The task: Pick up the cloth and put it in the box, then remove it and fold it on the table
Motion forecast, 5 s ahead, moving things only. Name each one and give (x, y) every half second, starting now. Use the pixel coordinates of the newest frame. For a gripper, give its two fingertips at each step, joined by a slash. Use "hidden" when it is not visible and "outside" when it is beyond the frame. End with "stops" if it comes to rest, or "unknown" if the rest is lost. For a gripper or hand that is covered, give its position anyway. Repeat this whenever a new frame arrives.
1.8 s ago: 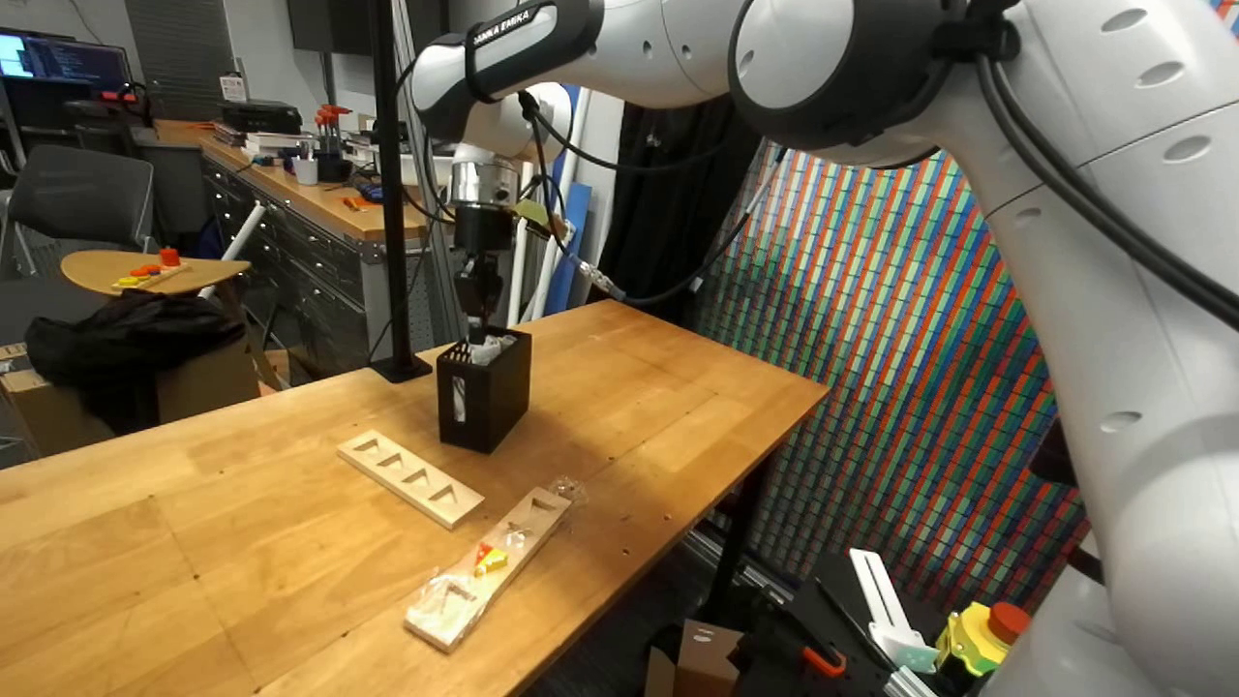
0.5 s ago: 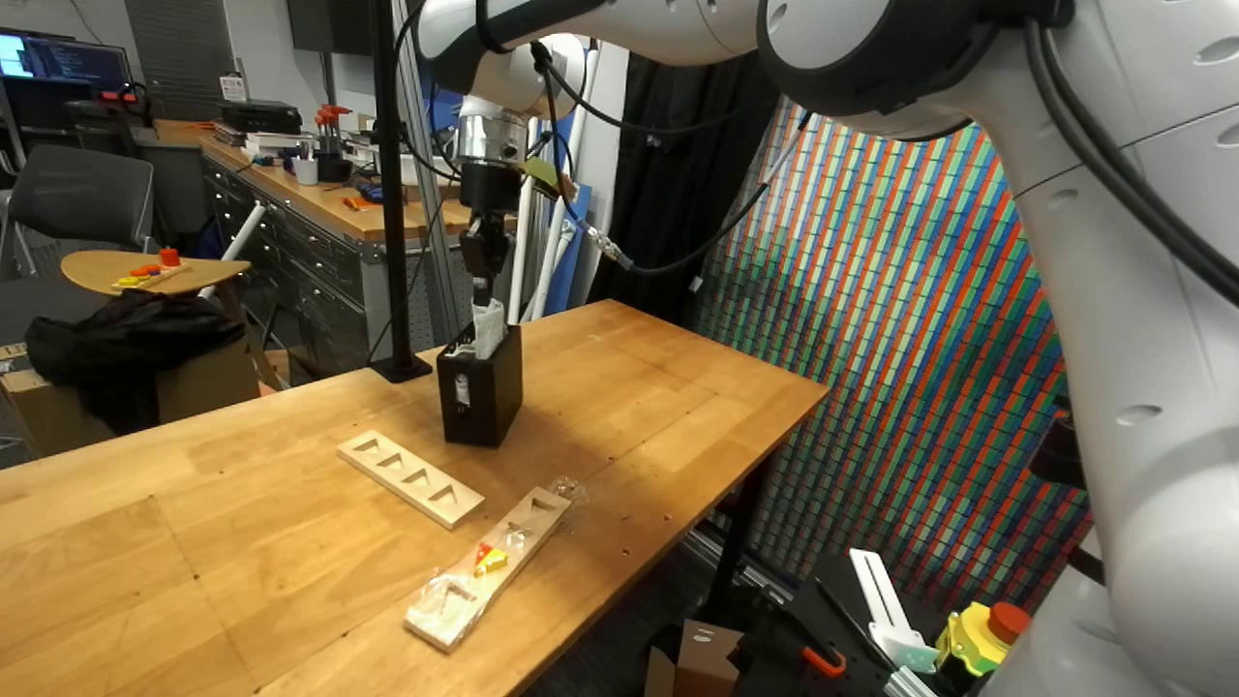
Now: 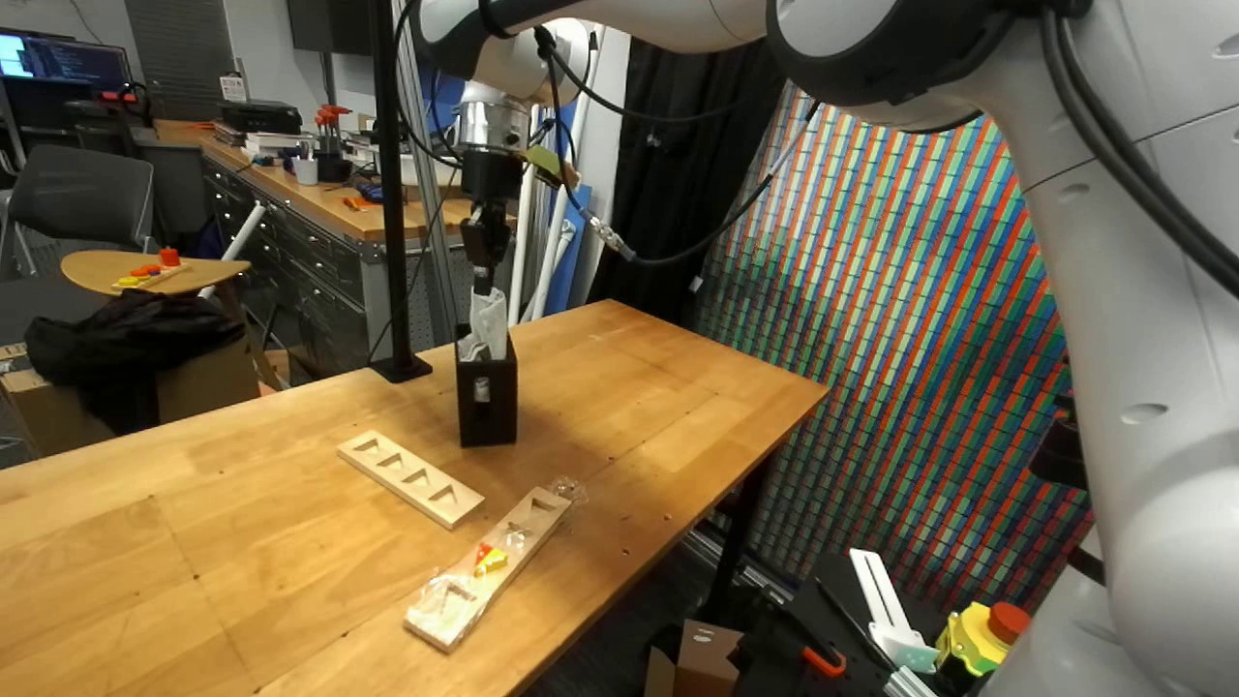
white cloth: (484, 356) (484, 356) (486, 345) (488, 332) (485, 318) (481, 308) (462, 309) (435, 316) (402, 321) (365, 323) (328, 341)
gripper: (488, 295)/(487, 295) (488, 293)/(487, 293) (490, 278)/(490, 278) (495, 258)/(494, 258) (498, 231)/(497, 231) (491, 206)/(490, 207) (468, 196)/(467, 196) (419, 176)/(417, 177) (376, 169)/(375, 170) (325, 176)/(324, 177) (251, 194)/(249, 196)

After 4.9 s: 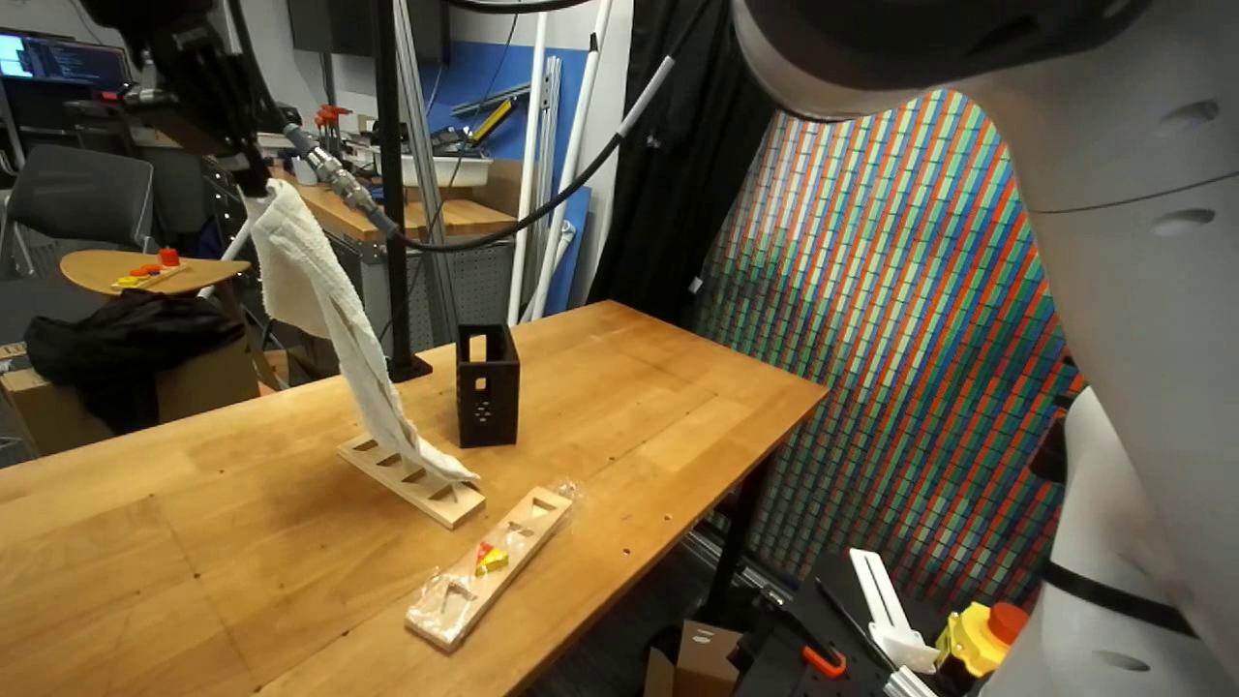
white cloth: (339, 325) (300, 383) (261, 441) (236, 490) (210, 539) (198, 557) (178, 541) (178, 528) (182, 527) (173, 541) (183, 552)
gripper: (272, 187)/(271, 188) (200, 235)/(198, 237) (83, 335)/(80, 337) outside outside outside outside (43, 383)/(40, 385) (58, 378)/(54, 379) outside outside

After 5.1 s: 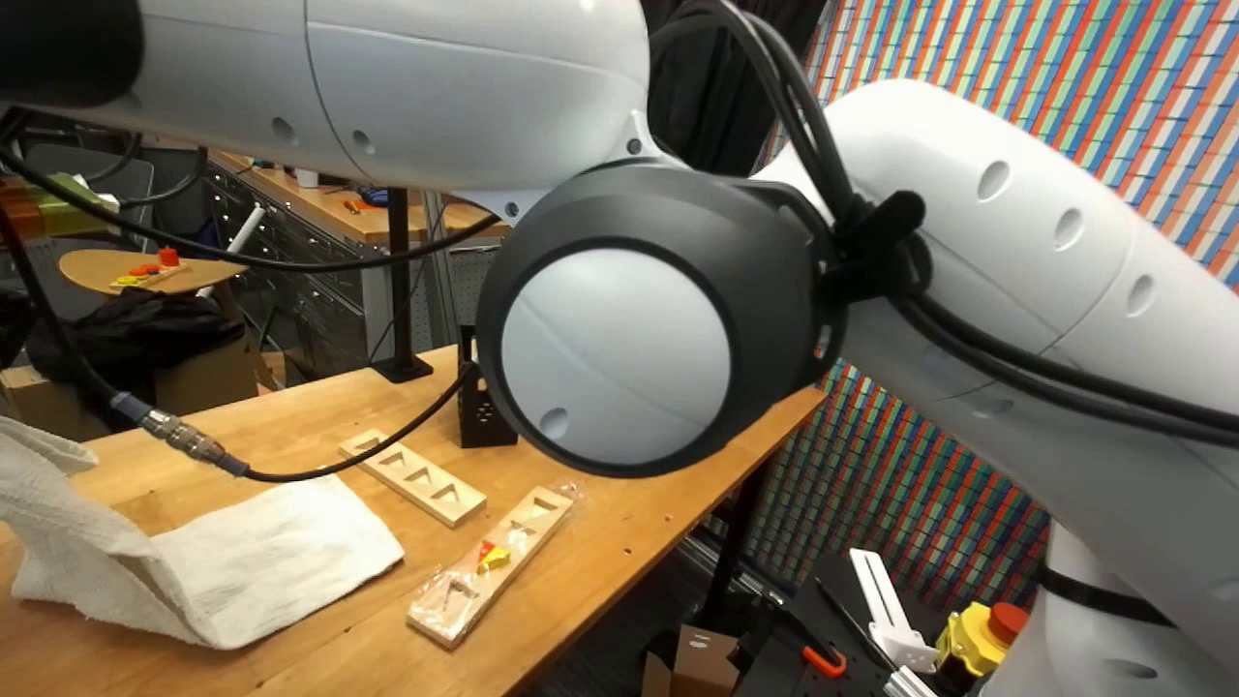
white cloth: (184, 554) (187, 551) (189, 548) (191, 545) (186, 543) (187, 543) (188, 545) (190, 546) (198, 549) (213, 553) (232, 553)
gripper: outside (46, 400)/(41, 401) (44, 395)/(39, 396) (37, 397)/(33, 398) (27, 392)/(23, 394) (12, 397)/(8, 398) (7, 405)/(2, 406) (35, 407)/(31, 409) (83, 414)/(80, 415) (155, 428)/(153, 430) (213, 424)/(212, 425)

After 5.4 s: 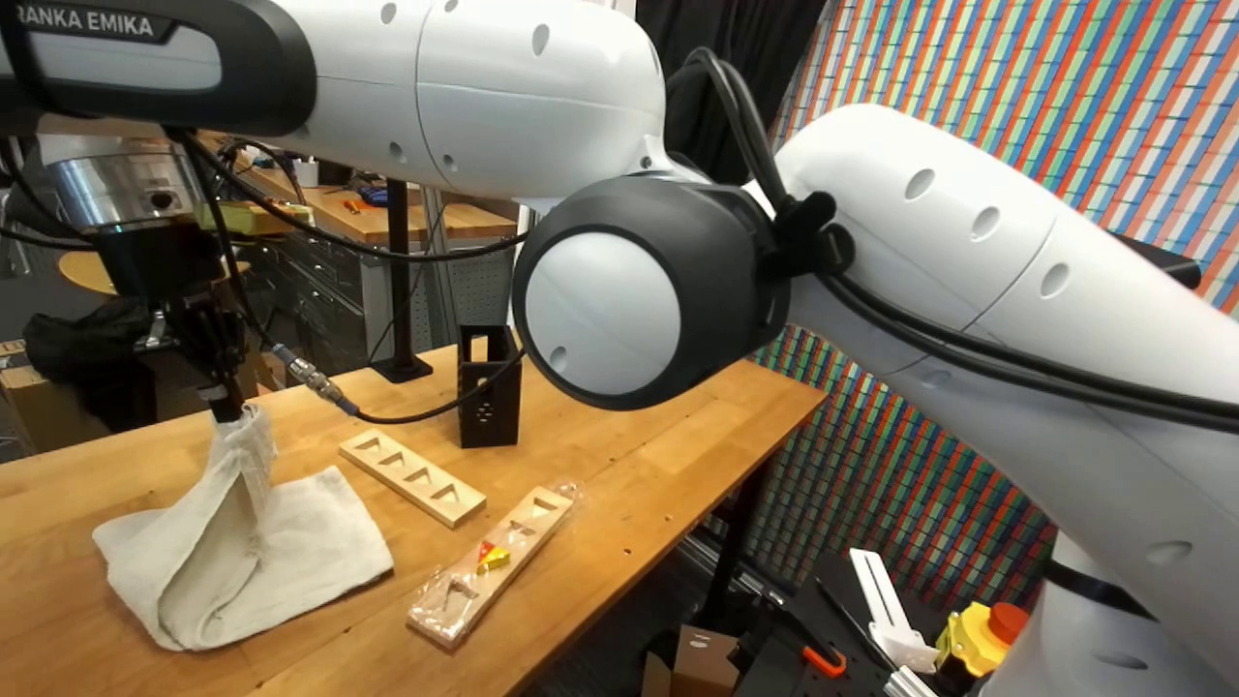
white cloth: (240, 548) (249, 541) (257, 541) stops
gripper: (239, 415)/(238, 416) (272, 407)/(271, 408) (295, 403)/(294, 404) (322, 399)/(308, 411) (340, 382)/(312, 404) (341, 376)/(318, 398) (339, 374)/(317, 397) (338, 378)/(316, 400) (295, 397)/(244, 424) (268, 427)/(205, 467) (284, 446)/(226, 492)

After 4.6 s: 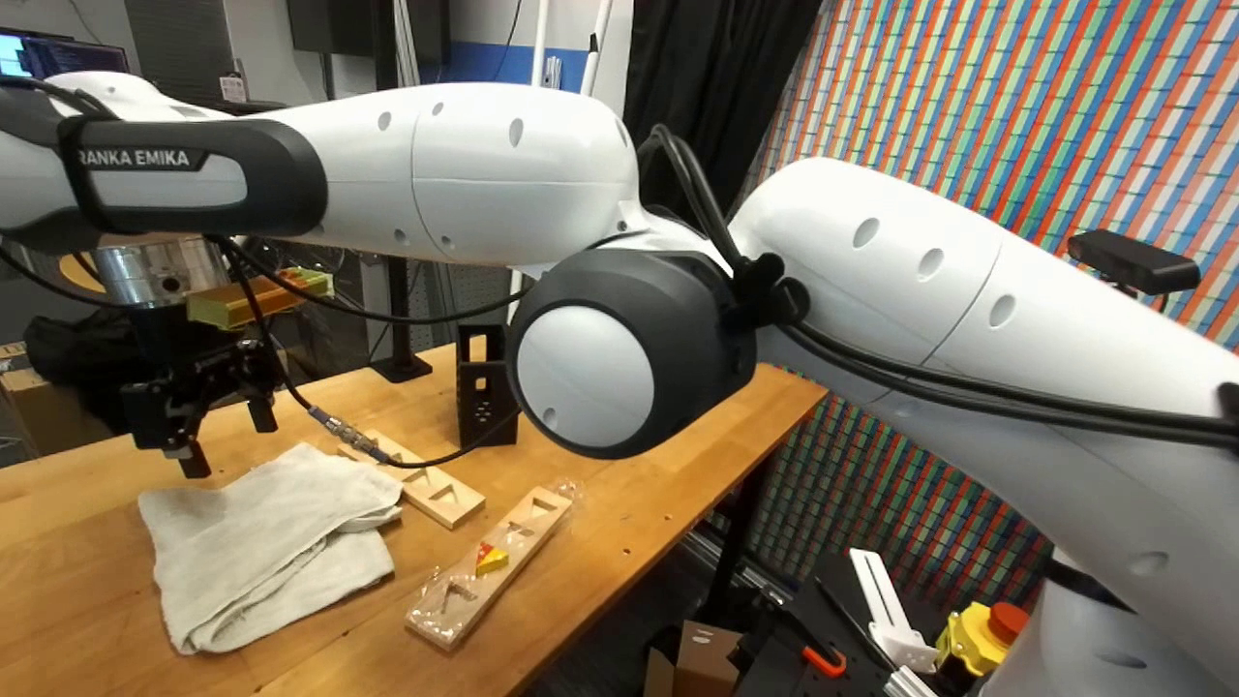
gripper: (271, 429)/(208, 471) (286, 454)/(228, 501) (286, 492)/(227, 545) (274, 496)/(212, 553) (248, 471)/(179, 530) (239, 467)/(166, 528) (203, 483)/(121, 548) (149, 501)/(56, 576) (113, 494)/(9, 574) stops

